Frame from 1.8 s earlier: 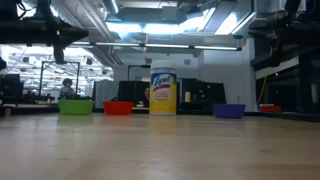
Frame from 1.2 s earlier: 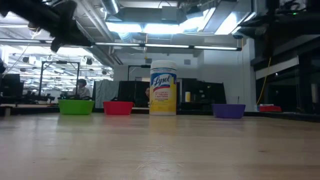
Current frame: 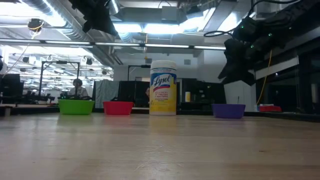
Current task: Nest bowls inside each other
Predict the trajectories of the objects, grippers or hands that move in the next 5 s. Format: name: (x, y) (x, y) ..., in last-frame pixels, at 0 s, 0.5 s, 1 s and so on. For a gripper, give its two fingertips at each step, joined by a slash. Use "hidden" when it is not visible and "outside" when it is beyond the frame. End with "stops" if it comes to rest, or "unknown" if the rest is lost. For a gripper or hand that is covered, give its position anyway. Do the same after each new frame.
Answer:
purple bowl: (229, 111) (229, 111) (229, 111) (229, 111) (229, 111) (229, 111) (229, 111) (229, 111) (229, 111) (227, 107) (219, 89)
robot's left gripper: (117, 35)/(117, 35) (117, 35)/(117, 35) (116, 37)/(117, 36) (115, 38)/(116, 37) (115, 38)/(116, 37) (115, 38)/(116, 37) (114, 39)/(115, 39) (112, 42)/(112, 41) stops
robot's right gripper: (217, 75)/(220, 81) (216, 76)/(221, 82) (213, 80)/(218, 84) (212, 87)/(217, 91) (210, 93)/(215, 96) (206, 99)/(213, 102) (203, 87)/(208, 90) (211, 92)/(217, 95) (212, 98)/(218, 100) (218, 113)/(222, 115) (204, 79)/(205, 79)

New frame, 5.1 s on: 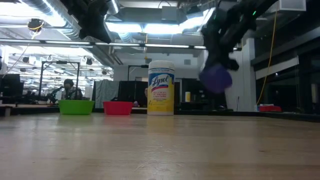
purple bowl: (215, 78) (245, 28) hidden hidden hidden hidden hidden hidden hidden hidden hidden
robot's right gripper: (203, 65)/(203, 65) outside outside outside outside outside outside outside outside outside outside

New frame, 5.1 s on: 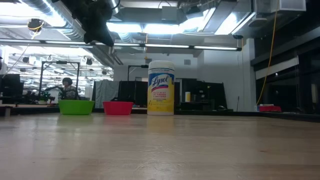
large white bowl: hidden hidden (319, 110) (295, 112) (267, 111) stops
robot's left gripper: (112, 46)/(113, 46) (112, 46)/(113, 46) (112, 46)/(113, 45) (113, 46)/(113, 45) (117, 41)/(117, 41) (100, 45)/(100, 44) (37, 44)/(33, 37) outside outside outside (99, 73)/(99, 73)
robot's right gripper: outside outside (319, 120)/(319, 120) (244, 114)/(244, 114) outside outside outside outside outside outside outside

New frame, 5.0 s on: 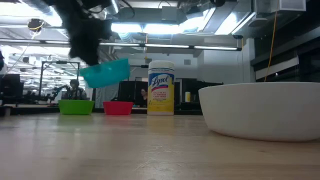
teal bowl: (106, 73) (130, 57) (154, 41) (170, 30) (170, 30) (170, 29) (172, 28) (196, 30) (234, 30) (251, 52) (264, 64)
robot's left gripper: (99, 73)/(99, 73) (142, 38)/(142, 38) (161, 27)/(161, 27) (159, 29)/(159, 29) (163, 25)/(163, 25) (163, 21)/(163, 21) (162, 22)/(164, 23) (160, 10)/(164, 11) (144, 7)/(147, 6) (121, 3)/(124, 1) (106, 8)/(110, 5)
robot's right gripper: outside (175, 0)/(179, 9) (179, 12)/(184, 20) (186, 4)/(191, 11) (179, 20)/(185, 27) (183, 29)/(183, 29) (183, 27)/(183, 27) (201, 39)/(201, 39) (243, 46)/(243, 46) (249, 67)/(249, 67) (266, 80)/(266, 80)

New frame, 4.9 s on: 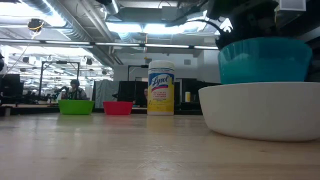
robot's left gripper: (107, 6)/(111, 4) (106, 10)/(109, 7) (106, 10)/(109, 8) (106, 10)/(109, 8) (106, 10)/(110, 8) (93, 31)/(95, 31) (84, 67)/(86, 66) (76, 85)/(78, 84) (75, 91)/(76, 91) (78, 103)/(79, 102) (80, 104)/(80, 104)
robot's right gripper: (263, 77)/(263, 77) (260, 81)/(260, 81) (260, 88)/(261, 88) (257, 74)/(265, 87) (223, 18)/(232, 37) outside outside outside outside outside outside

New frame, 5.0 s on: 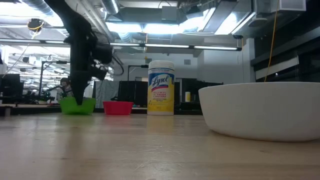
robot's left gripper: (80, 104)/(80, 104) outside outside outside outside outside outside outside outside outside outside

